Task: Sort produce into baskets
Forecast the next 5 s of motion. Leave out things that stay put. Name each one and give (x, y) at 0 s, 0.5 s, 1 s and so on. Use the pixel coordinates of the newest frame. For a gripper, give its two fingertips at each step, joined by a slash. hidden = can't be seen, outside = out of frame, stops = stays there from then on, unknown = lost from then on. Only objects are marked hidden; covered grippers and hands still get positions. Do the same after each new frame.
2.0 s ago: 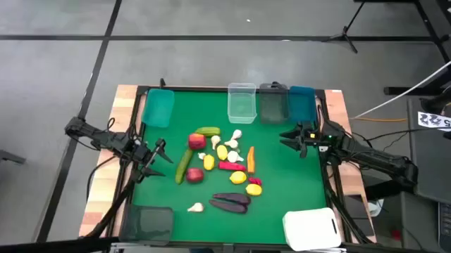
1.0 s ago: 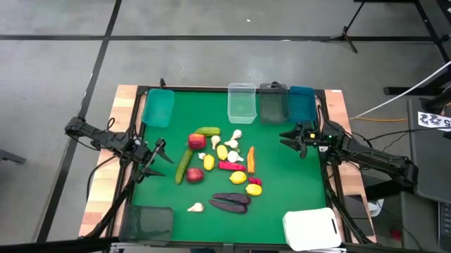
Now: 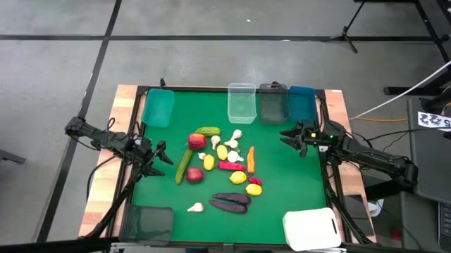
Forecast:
robot's left gripper: (172, 165)/(164, 175) (170, 130)/(170, 143) (167, 123)/(168, 135) (167, 124)/(165, 132) (160, 112)/(158, 123) (176, 122)/(177, 133) (177, 122)/(178, 134) (178, 125)/(180, 137) stops
robot's right gripper: (280, 139)/(279, 133) (281, 136)/(280, 131) (281, 134)/(281, 128) (289, 128)/(288, 121) (293, 117)/(294, 109) (268, 141)/(267, 132) (259, 163)/(254, 156) (256, 163)/(249, 159) (247, 158)/(242, 152) (249, 158)/(245, 144) (244, 156)/(253, 146)

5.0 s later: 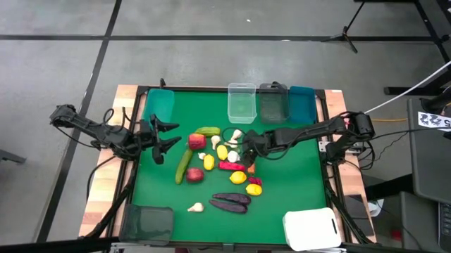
orange carrot: (251, 160) (252, 160) (261, 162) (273, 170) (283, 186) (291, 206) (299, 227) stops
robot's right gripper: (244, 156)/(253, 146) (245, 160)/(257, 153) (252, 157)/(253, 156) (259, 160)/(260, 159) (283, 201)/(284, 199) (295, 225)/(297, 221) (291, 223)/(296, 213) (270, 191)/(272, 178) (246, 149)/(250, 136) (229, 156)/(228, 143) (223, 155)/(224, 143)

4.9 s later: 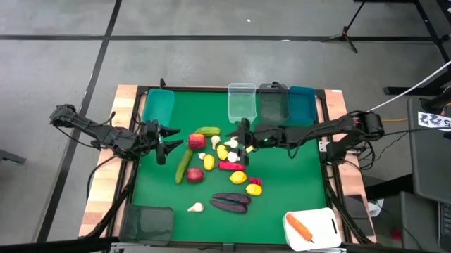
long red chili pepper: (232, 167) (232, 167) (232, 167) (232, 167) (232, 167) (232, 167) (227, 165) hidden (291, 202) (313, 223) (316, 229)
robot's right gripper: (224, 150)/(224, 138) (224, 170)/(223, 158) (222, 172)/(221, 160) (227, 172)/(227, 161) (229, 171)/(229, 164) (228, 169)/(228, 164) (221, 167)/(220, 162) (240, 176)/(239, 171) (279, 195)/(280, 189) (310, 225)/(313, 220) (314, 228)/(321, 221)

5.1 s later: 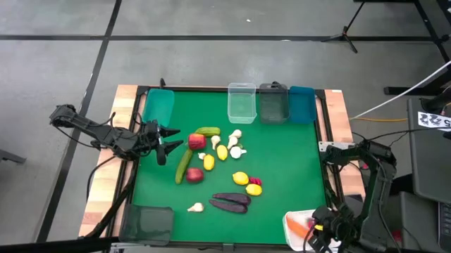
short green cucumber: (208, 131) (208, 131) (208, 131) (208, 131) (208, 131) (208, 131) (206, 129) (204, 127) (211, 120) (223, 111) (235, 101)
robot's right gripper: (314, 228)/(322, 219) (272, 184)/(279, 173) (236, 156)/(239, 144) (218, 125)/(221, 114) (207, 129)/(209, 118) (207, 134)/(209, 119) (208, 136)/(210, 123) (209, 131)/(210, 126) (211, 128)/(211, 122) (229, 113)/(230, 107) (242, 102)/(244, 97)

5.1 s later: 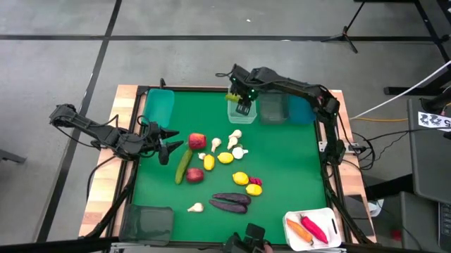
short green cucumber: (237, 99) (240, 101) (245, 94) (245, 99) (246, 104) stops
long green cucumber: (184, 165) (184, 165) (184, 165) (184, 165) (184, 165) (184, 165) (183, 166) (182, 168) (193, 155) (218, 119) (232, 99)
robot's left gripper: (179, 133)/(183, 142) (179, 133)/(183, 142) (179, 133)/(183, 142) (179, 133)/(183, 142) (182, 141)/(184, 151) (179, 150)/(187, 158) (183, 153)/(191, 159) (185, 160)/(191, 165) (199, 154)/(204, 159) (227, 110)/(231, 116) (238, 87)/(243, 91)
robot's right gripper: (242, 104)/(244, 99) (247, 108)/(249, 103) (251, 101)/(254, 95) (252, 108)/(255, 102) (249, 109)/(255, 97) (252, 101)/(256, 87) (267, 98)/(272, 81) (270, 105)/(274, 87) (276, 105)/(280, 88) (299, 115)/(298, 98) (308, 115)/(306, 97)

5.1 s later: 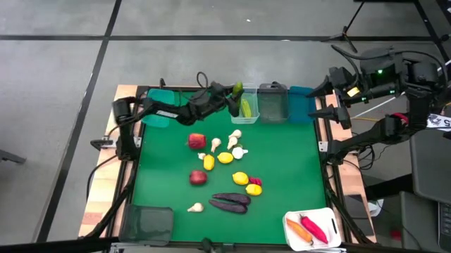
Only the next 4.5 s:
purple eggplant: (233, 198) (233, 198) (233, 198) (233, 198) (233, 198) (233, 198) (230, 197) (222, 192) (214, 188) (202, 189)
robot's left gripper: (239, 86)/(243, 91) (243, 90)/(247, 94) (250, 93)/(253, 100) (216, 112)/(212, 128) (185, 147)/(181, 165) (182, 152)/(179, 169) (181, 151)/(179, 168) (180, 150)/(179, 167) (180, 148)/(180, 164) (173, 137)/(172, 153)
robot's right gripper: (308, 115)/(306, 98) (310, 118)/(306, 101) (299, 131)/(296, 115) (281, 150)/(275, 132) (232, 165)/(229, 147) (227, 197)/(224, 180) (227, 199)/(226, 184) (229, 196)/(229, 186) (220, 190)/(220, 185) (190, 192)/(190, 186)

